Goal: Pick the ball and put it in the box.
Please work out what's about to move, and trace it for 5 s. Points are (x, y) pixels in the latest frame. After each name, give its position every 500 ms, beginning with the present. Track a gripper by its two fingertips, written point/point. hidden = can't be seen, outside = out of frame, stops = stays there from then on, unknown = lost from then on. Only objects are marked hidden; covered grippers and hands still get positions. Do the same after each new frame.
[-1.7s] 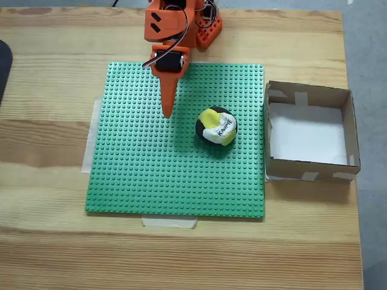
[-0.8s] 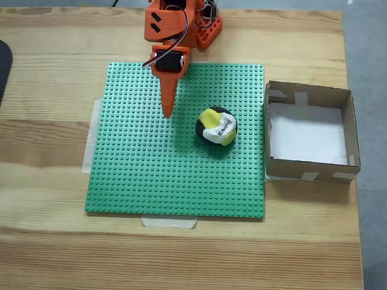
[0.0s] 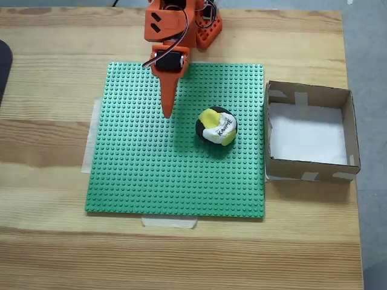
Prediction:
orange gripper: (167, 117)/(167, 115) (167, 117)/(167, 115) (167, 117)/(167, 115) (167, 117)/(167, 115) (167, 117)/(167, 115) (170, 115)/(170, 114) (174, 113)/(174, 111) (187, 111)/(187, 108) (200, 108)/(199, 105) (210, 121)/(206, 106) (216, 137)/(209, 109)

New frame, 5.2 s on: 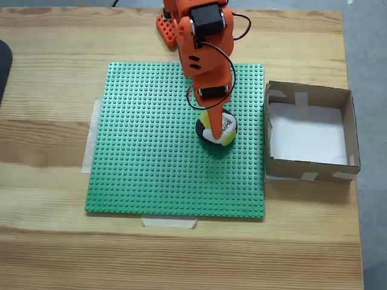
yellow, black and white ball: (216, 126) (217, 127) (217, 129) (216, 128) (223, 125) (245, 117) (273, 105) (301, 94) (312, 105) (316, 114) (320, 117)
orange gripper: (217, 139)/(209, 110) (218, 143)/(210, 113) (218, 142)/(210, 116) (216, 134)/(211, 117) (222, 128)/(218, 116) (244, 119)/(239, 108) (273, 108)/(267, 99) (301, 97)/(294, 89) (313, 107)/(305, 98) (318, 116)/(310, 107) (321, 119)/(313, 110)

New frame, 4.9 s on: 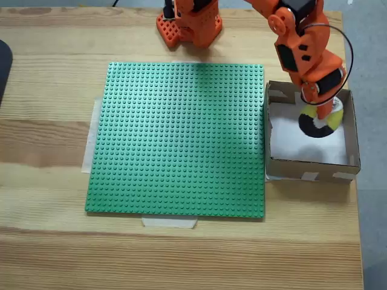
yellow, black and white ball: (321, 117) (316, 120) (314, 128) (310, 134) stops
orange gripper: (322, 118)/(314, 109) (317, 121)/(309, 112) (321, 125)/(307, 113) (324, 120)/(310, 110) (316, 99)/(306, 94) (281, 99)/(275, 97) (240, 106)/(236, 104) (199, 113)/(198, 111) (176, 114)/(176, 113) (169, 115)/(169, 113) (169, 117)/(169, 115)

